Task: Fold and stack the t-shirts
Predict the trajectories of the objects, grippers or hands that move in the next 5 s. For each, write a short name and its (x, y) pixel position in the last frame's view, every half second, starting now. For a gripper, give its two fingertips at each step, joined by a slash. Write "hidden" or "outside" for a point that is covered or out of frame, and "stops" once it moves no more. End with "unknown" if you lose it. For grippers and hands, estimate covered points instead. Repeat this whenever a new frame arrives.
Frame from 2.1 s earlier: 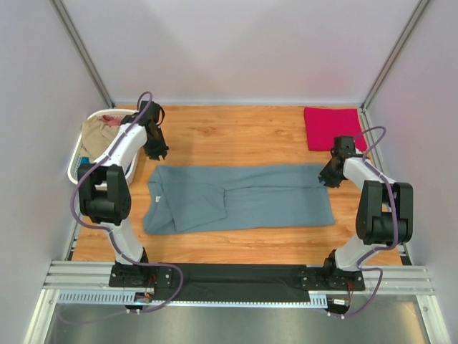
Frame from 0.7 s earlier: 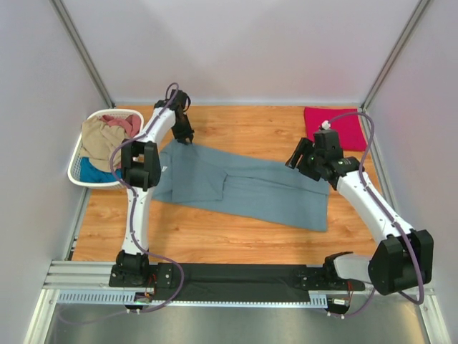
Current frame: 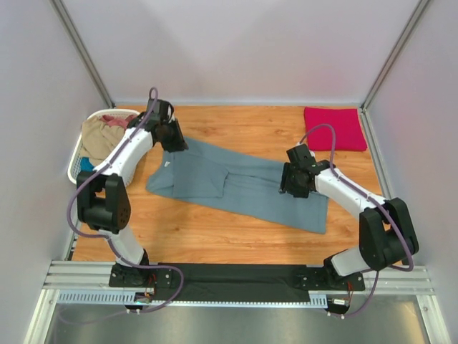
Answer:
grey-blue t-shirt: (235, 186) (235, 183) (236, 179) (235, 179) (238, 184) (238, 184) (235, 181) (232, 180) (228, 182) stops
robot's left gripper: (185, 149)/(188, 148) (181, 177)/(182, 176) (187, 149)/(189, 148) (181, 147)/(184, 146) (178, 169)/(182, 168) (181, 160)/(183, 159) (180, 147)/(183, 146) (175, 145)/(179, 144) (177, 165)/(181, 164) (184, 170)/(187, 169) (184, 163)/(184, 163)
robot's right gripper: (282, 192)/(293, 195) (284, 203)/(296, 206) (271, 204)/(284, 207) (261, 218)/(274, 217) (253, 230)/(268, 227) (260, 200)/(275, 199) (263, 198)/(277, 197) (252, 226)/(260, 223) (231, 238)/(239, 235) (243, 213)/(253, 211) (257, 206)/(267, 204)

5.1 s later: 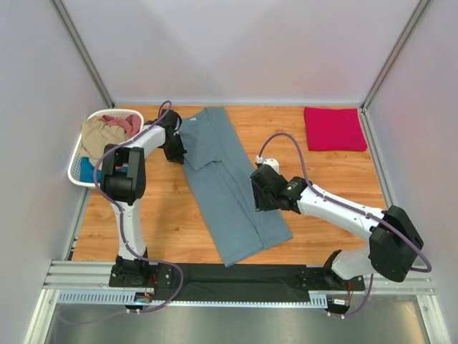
grey-blue t-shirt: (226, 183) (217, 177) stops
robot's left gripper: (183, 163)/(183, 163) (175, 154)/(178, 153) (178, 191)/(186, 189) (184, 226)/(192, 223) (192, 243)/(199, 240) (200, 249)/(206, 247) (193, 251)/(199, 249) (196, 250)/(196, 250) (199, 249)/(199, 249) (200, 250)/(207, 247) (200, 251)/(204, 249)
robot's right gripper: (258, 205)/(268, 203) (263, 204)/(274, 204) (267, 229)/(277, 229) (267, 233)/(270, 233) (264, 232)/(269, 232) (263, 233)/(268, 234) (262, 234)/(270, 235) (270, 236)/(271, 237) (274, 234)/(274, 234) (272, 234)/(279, 235) (271, 233)/(274, 233)

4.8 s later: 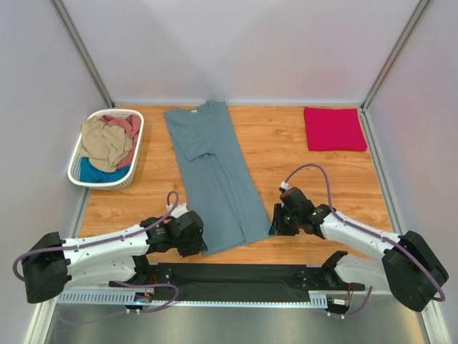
grey-blue t-shirt: (217, 177) (218, 178) (219, 178) (217, 174) (215, 166) (213, 159) (212, 156) (211, 154) stops
robot's left gripper: (199, 251)/(206, 248) (206, 251)/(206, 251) (213, 254)/(213, 254) (214, 247)/(214, 247) (199, 212)/(199, 212) (195, 179)/(195, 179) (186, 174)/(186, 174) (185, 164)/(185, 164) (182, 163)/(182, 163) (180, 153)/(180, 153) (178, 163)/(179, 162)
robot's right gripper: (270, 233)/(274, 233) (273, 233)/(274, 233) (281, 234)/(281, 234) (279, 226)/(279, 226) (258, 181)/(258, 181) (245, 152)/(245, 152) (241, 143)/(241, 143) (240, 139)/(240, 139) (236, 135)/(236, 135) (236, 133)/(238, 133) (241, 137)/(245, 138)

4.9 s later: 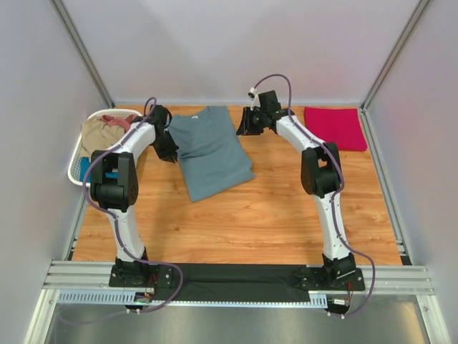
grey-blue t-shirt: (210, 152) (210, 152) (210, 152) (210, 152) (215, 158) (225, 168) (226, 170) (226, 170) (223, 174) (220, 179) (220, 180)
robot's left gripper: (176, 161)/(176, 161) (190, 185)/(193, 183) (194, 191)/(198, 189) (193, 194)/(196, 192) (193, 198)/(193, 198) (186, 214)/(186, 214) (195, 213)/(198, 211) (200, 210)/(200, 210) (196, 214)/(196, 214) (185, 222)/(190, 220) (188, 184)/(191, 183)
robot's right gripper: (239, 133)/(243, 134) (245, 155)/(253, 154) (247, 174)/(253, 175) (247, 172)/(253, 172) (254, 183)/(254, 183) (262, 211)/(262, 211) (260, 203)/(267, 204) (260, 204)/(265, 204) (262, 207)/(262, 207) (259, 216)/(263, 216) (252, 177)/(257, 176)

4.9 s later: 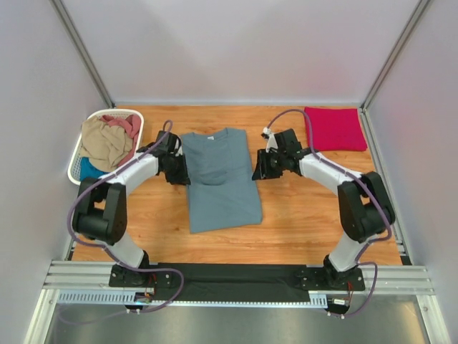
robot's left gripper: (187, 184)/(190, 183) (189, 179)/(194, 179) (191, 179)/(191, 179) (186, 177)/(186, 177) (184, 179)/(184, 179) (185, 184)/(188, 184) (190, 223)/(193, 222) (188, 224)/(194, 222) (192, 229)/(192, 229) (192, 226)/(192, 226) (189, 217)/(189, 217)
robot's right gripper: (253, 179)/(259, 178) (249, 173)/(255, 173) (251, 172)/(251, 172) (251, 170)/(251, 170) (248, 165)/(254, 164) (259, 188)/(262, 188) (258, 212)/(260, 213) (257, 211)/(265, 211) (256, 217)/(259, 217) (262, 213)/(262, 213) (268, 208)/(268, 208)

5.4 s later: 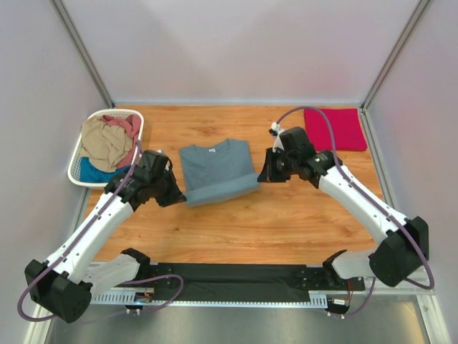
grey-blue t-shirt: (218, 172) (218, 166) (216, 159) (213, 157) (213, 157) (214, 157) (215, 158) (215, 158) (215, 158) (214, 158) (211, 158)
robot's left gripper: (185, 199)/(185, 199) (180, 157)/(180, 157) (177, 146)/(177, 146) (171, 136)/(173, 135) (183, 142)/(184, 141) (185, 135)/(187, 134) (183, 163)/(186, 163) (182, 179)/(185, 179) (177, 155)/(180, 154) (172, 154)/(176, 153) (169, 161)/(174, 160)
robot's right gripper: (260, 179)/(260, 179) (249, 139)/(249, 139) (239, 126)/(239, 126) (234, 127)/(241, 128) (240, 153)/(243, 153) (245, 161)/(249, 161) (247, 159)/(257, 160) (242, 150)/(255, 150) (235, 152)/(245, 153) (234, 153)/(241, 154) (237, 155)/(237, 155)

